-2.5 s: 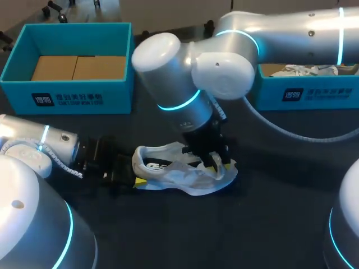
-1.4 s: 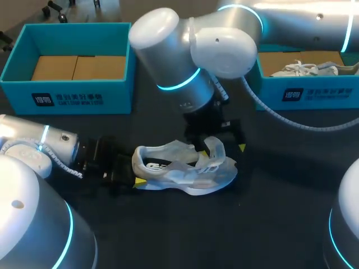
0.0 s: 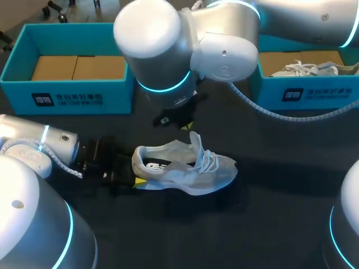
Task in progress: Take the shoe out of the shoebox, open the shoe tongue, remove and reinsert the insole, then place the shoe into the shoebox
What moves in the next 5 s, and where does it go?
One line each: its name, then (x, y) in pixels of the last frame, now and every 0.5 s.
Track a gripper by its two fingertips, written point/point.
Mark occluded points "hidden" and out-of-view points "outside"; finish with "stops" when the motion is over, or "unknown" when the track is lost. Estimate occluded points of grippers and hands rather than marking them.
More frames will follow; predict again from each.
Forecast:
robot's right gripper: (187, 127)/(187, 127) (172, 129)/(172, 129) (172, 129)/(172, 129) (162, 131)/(162, 131) (166, 153)/(166, 153) (170, 154)/(170, 154) (173, 156)/(173, 156) (173, 166)/(173, 166) (172, 171)/(173, 161) (168, 173)/(170, 159) (167, 177)/(169, 165)

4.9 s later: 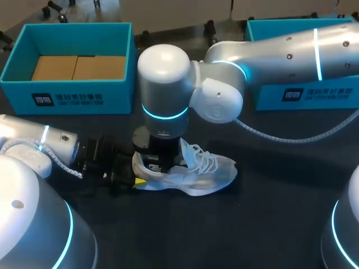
robot's right gripper: (168, 177)/(169, 164) (167, 178)/(169, 170) (171, 179)/(171, 177) (177, 174)/(177, 172) (179, 160)/(179, 159) (169, 149)/(169, 149) (163, 155)/(164, 145) (160, 154)/(160, 142) (158, 155)/(156, 144) (157, 156)/(155, 146) (157, 162)/(155, 153)

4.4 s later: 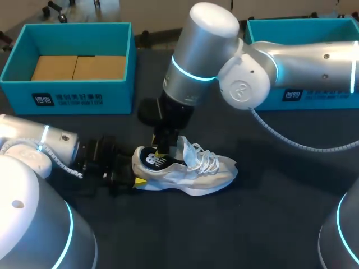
black insole with white logo: (178, 165) (177, 164) (175, 163) (174, 162) (171, 160) (169, 158) stops
robot's right gripper: (158, 156)/(156, 145) (156, 161)/(154, 151) (159, 159)/(159, 156) (154, 147)/(154, 146) (145, 139)/(144, 138) (144, 144)/(141, 127) (156, 146)/(154, 125) (155, 147)/(154, 127) (159, 148)/(159, 135) (156, 151)/(156, 142) (149, 153)/(149, 146)

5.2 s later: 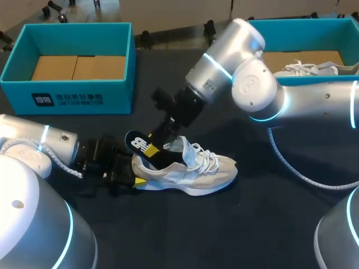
black insole with white logo: (167, 156) (166, 157) (163, 149) (158, 138) (158, 137) (155, 127) (153, 113) (155, 95) (160, 80) (165, 77) (168, 74)
robot's right gripper: (147, 155)/(147, 147) (147, 152)/(147, 151) (147, 137)/(147, 137) (147, 120)/(147, 120) (147, 119)/(147, 119) (143, 103)/(143, 103) (142, 91)/(142, 90) (144, 72)/(144, 72) (149, 57)/(149, 56) (155, 55)/(154, 55) (156, 51)/(156, 51)

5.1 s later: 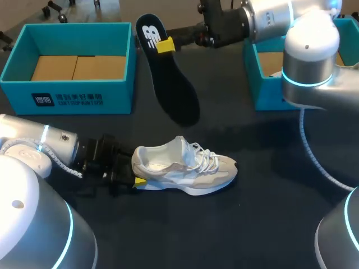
black insole with white logo: (169, 73) (174, 66) (179, 65) (183, 72) (191, 83) (202, 84) (218, 92) (228, 100) (232, 99) (235, 94) (235, 93)
robot's right gripper: (157, 49)/(157, 48) (163, 39)/(163, 39) (167, 35)/(168, 35) (170, 38)/(170, 39) (179, 51)/(179, 51) (187, 48)/(187, 48) (209, 54)/(210, 54) (220, 67)/(220, 67) (226, 65)/(226, 65) (228, 60)/(228, 60) (228, 59)/(228, 59)

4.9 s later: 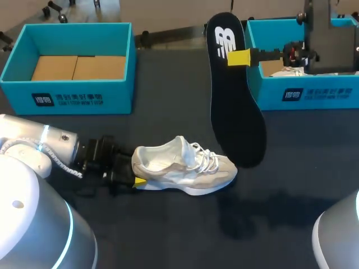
robot's left gripper: (147, 161)/(145, 181) (147, 161)/(145, 181) (141, 156)/(141, 179) (134, 149)/(131, 174) (132, 145)/(127, 172) (131, 145)/(127, 171) (131, 143)/(126, 170) (135, 141)/(130, 169) (140, 139)/(134, 165) (142, 137)/(136, 163) (143, 138)/(138, 164)

